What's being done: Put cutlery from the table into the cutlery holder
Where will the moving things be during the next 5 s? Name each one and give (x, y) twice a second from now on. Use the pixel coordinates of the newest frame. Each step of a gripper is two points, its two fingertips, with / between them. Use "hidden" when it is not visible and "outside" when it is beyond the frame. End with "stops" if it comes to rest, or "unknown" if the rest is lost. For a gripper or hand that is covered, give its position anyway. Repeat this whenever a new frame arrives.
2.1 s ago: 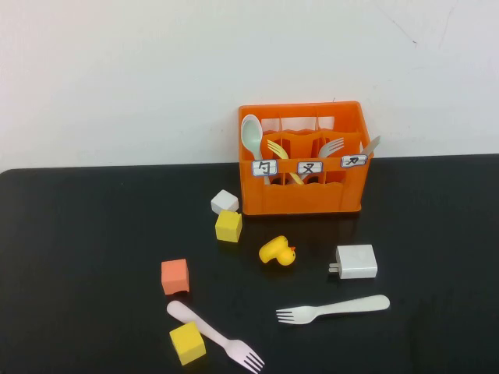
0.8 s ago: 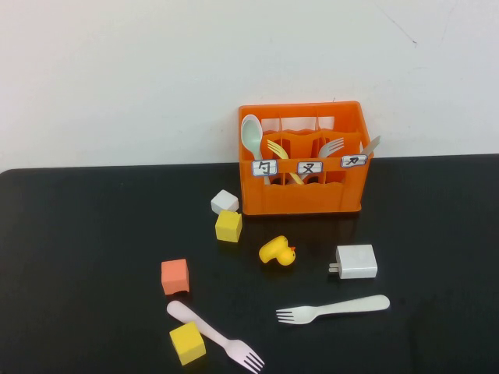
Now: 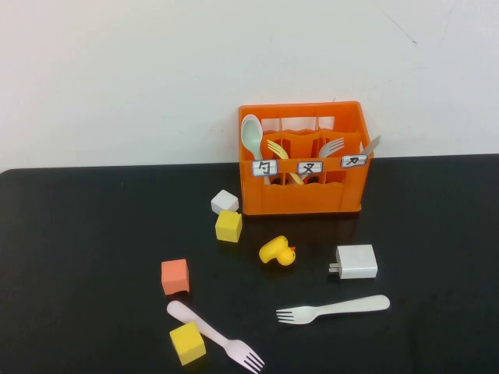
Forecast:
robot's left gripper: outside outside outside outside outside outside outside outside outside (40, 333)/(40, 333) (139, 285)/(139, 285)

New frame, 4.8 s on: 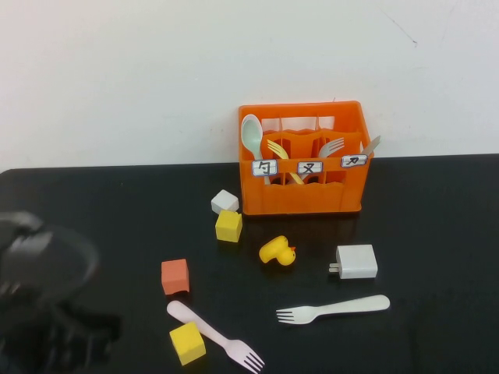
pink plastic fork: (216, 337) (216, 337) (216, 337) (216, 337) (216, 337) (218, 333) (221, 324) stops
yellow cube: (188, 343) (188, 343) (188, 343) (181, 347) (176, 351) (173, 354) (174, 357) (174, 358) (174, 358) (174, 359) (176, 365)
robot's left gripper: (113, 333)/(113, 333) (178, 275)/(178, 275) (214, 305)/(217, 308) (191, 304)/(204, 332) (203, 316)/(205, 349) (203, 332)/(204, 351) (209, 332)/(211, 339) (247, 277)/(247, 277) (235, 319)/(240, 324) (217, 322)/(237, 345) (222, 332)/(231, 342)

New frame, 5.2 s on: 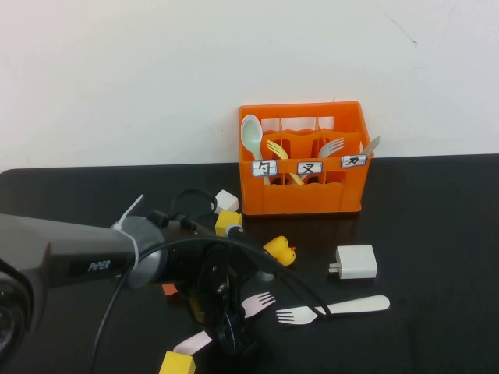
pink plastic fork: (225, 324) (239, 277) (254, 231) (278, 144) (303, 58) (307, 69) (307, 88) (306, 108) (310, 134) (313, 152) (313, 152)
robot's left gripper: (223, 333)/(228, 339) (225, 323)/(231, 328) (237, 283)/(242, 288) (288, 148)/(296, 151) (306, 53)/(315, 54) (298, 76)/(305, 77) (297, 103)/(303, 104) (307, 104)/(320, 106) (304, 95)/(315, 96) (284, 161)/(285, 161) (248, 116)/(248, 116)

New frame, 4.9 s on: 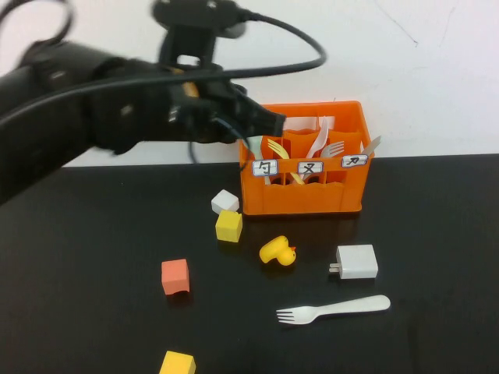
white plastic fork: (334, 309) (334, 309) (334, 309) (334, 309) (334, 309) (334, 309) (334, 309) (334, 309) (341, 319) (298, 265) (255, 210)
robot's left gripper: (257, 118)/(257, 118) (194, 220)/(194, 220) (133, 274)/(133, 274) (108, 323)/(108, 323) (109, 349)/(109, 349) (110, 346)/(110, 346) (110, 341)/(110, 341) (109, 340)/(109, 340) (109, 338)/(109, 338) stops
robot's right gripper: outside outside outside (443, 310)/(443, 310) (360, 317)/(360, 317) (352, 311)/(349, 291) (339, 315)/(334, 290) (334, 326)/(328, 301) (340, 329)/(337, 321) (322, 308)/(322, 301) (256, 215)/(256, 208)

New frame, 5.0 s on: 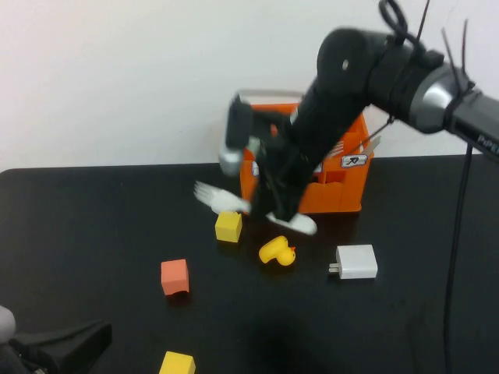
white plastic fork: (255, 210) (257, 92) (263, 54) (274, 82) (285, 125) (293, 150) (295, 154) stops
robot's left gripper: (107, 336)/(107, 336) (106, 335)/(106, 335) (106, 335)/(106, 335) (106, 335)/(106, 335) (106, 335)/(106, 335) (105, 331)/(105, 331) (103, 326)/(103, 326) (75, 326)/(76, 326) (54, 347)/(54, 347) (61, 364)/(61, 364) (61, 366)/(61, 366)
robot's right gripper: (256, 215)/(256, 208) (252, 93)/(254, 88) (261, 60)/(265, 55) (273, 85)/(278, 81) (275, 115)/(285, 106) (306, 108)/(309, 104) (422, 49)/(422, 49) outside outside outside outside

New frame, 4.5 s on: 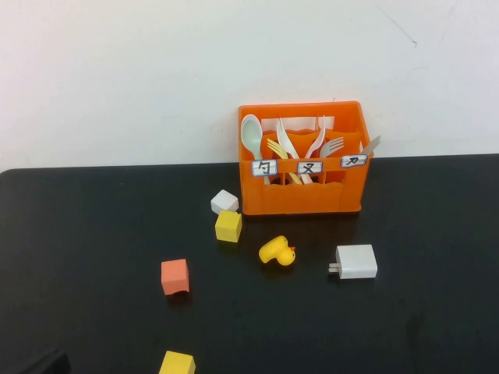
robot's left gripper: (61, 364)/(61, 364) (61, 366)/(61, 366) (61, 366)/(61, 366) (61, 367)/(61, 367) (61, 367)/(62, 367) (61, 367)/(62, 367) (62, 367)/(62, 367) (62, 367)/(62, 367) (62, 367)/(62, 367) (62, 367)/(62, 367) outside

